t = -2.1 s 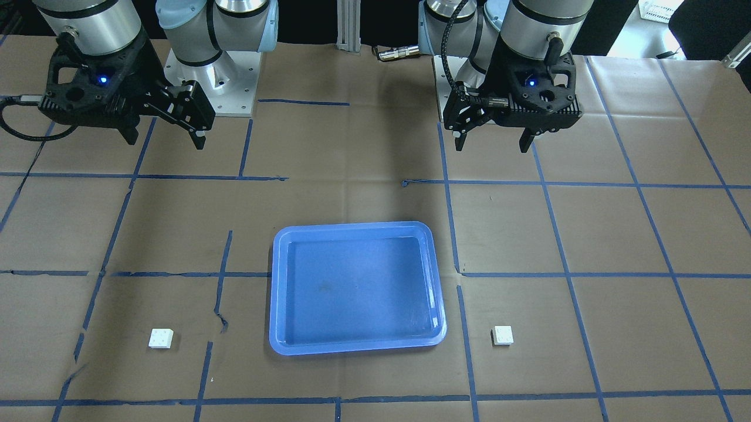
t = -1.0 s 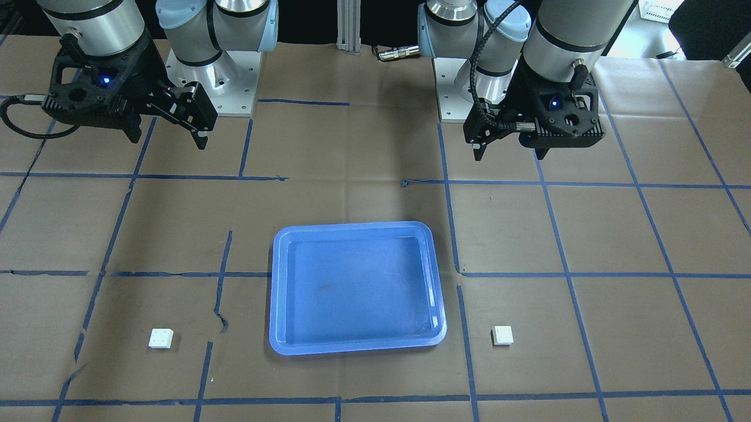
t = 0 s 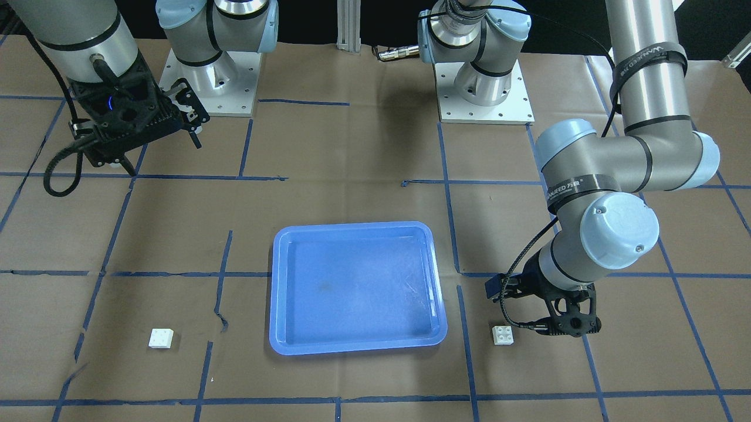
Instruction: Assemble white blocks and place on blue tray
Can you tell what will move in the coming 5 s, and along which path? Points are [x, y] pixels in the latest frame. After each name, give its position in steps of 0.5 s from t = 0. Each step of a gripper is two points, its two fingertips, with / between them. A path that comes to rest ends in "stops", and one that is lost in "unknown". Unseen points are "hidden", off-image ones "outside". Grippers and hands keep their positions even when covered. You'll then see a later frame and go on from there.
white block: [502, 335] [502, 335] [502, 335] [502, 334] [501, 333] [465, 316] [415, 297] [388, 282] [363, 269] [362, 274] [360, 275]
robot's left gripper: [541, 295]/[495, 297] [529, 323]/[486, 325] [524, 328]/[484, 329] [512, 331]/[490, 331] [507, 330]/[490, 329] [478, 320]/[462, 311] [415, 301]/[407, 286] [373, 284]/[373, 268] [368, 277]/[368, 262] [366, 282]/[366, 267] [363, 282]/[363, 267]
robot's right gripper: [194, 149]/[135, 175] [154, 184]/[117, 231] [98, 251]/[74, 309] [101, 303]/[85, 360] [135, 309]/[125, 360] [160, 304]/[152, 351] [163, 307]/[155, 353] [157, 316]/[150, 351] [157, 317]/[150, 349] [158, 318]/[153, 348] [157, 328]/[153, 345]

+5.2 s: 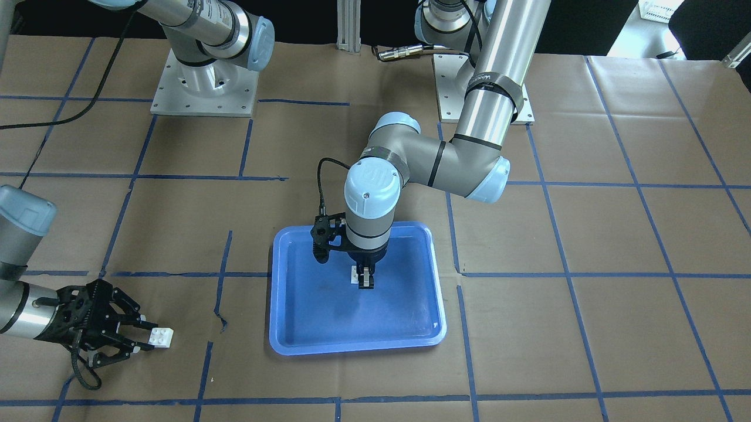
white block: [161, 338] [158, 329] [178, 318] [255, 297] [318, 281] [329, 279] [339, 278] [345, 276] stops
robot's left gripper: [363, 283]/[362, 265] [372, 276]/[370, 236] [421, 220]/[412, 177] [455, 177]/[436, 135] [496, 161]/[451, 133] [507, 140]/[450, 136] stops
robot's right gripper: [155, 329]/[151, 347] [142, 335]/[138, 353] [173, 304]/[170, 323] [257, 278]/[258, 295] [314, 273]/[314, 289] [332, 268]/[332, 283] [338, 269]/[338, 284] stops

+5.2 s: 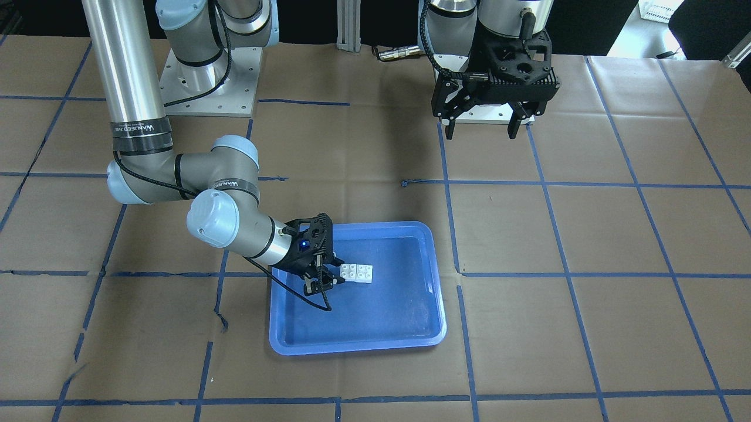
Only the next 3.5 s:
robot's right gripper: [342, 265]/[342, 280] [342, 265]/[343, 281] [342, 262]/[342, 283] [336, 254]/[334, 292] [302, 244]/[287, 288] [254, 231]/[217, 269] [215, 205]/[158, 223] [201, 166]/[137, 171]

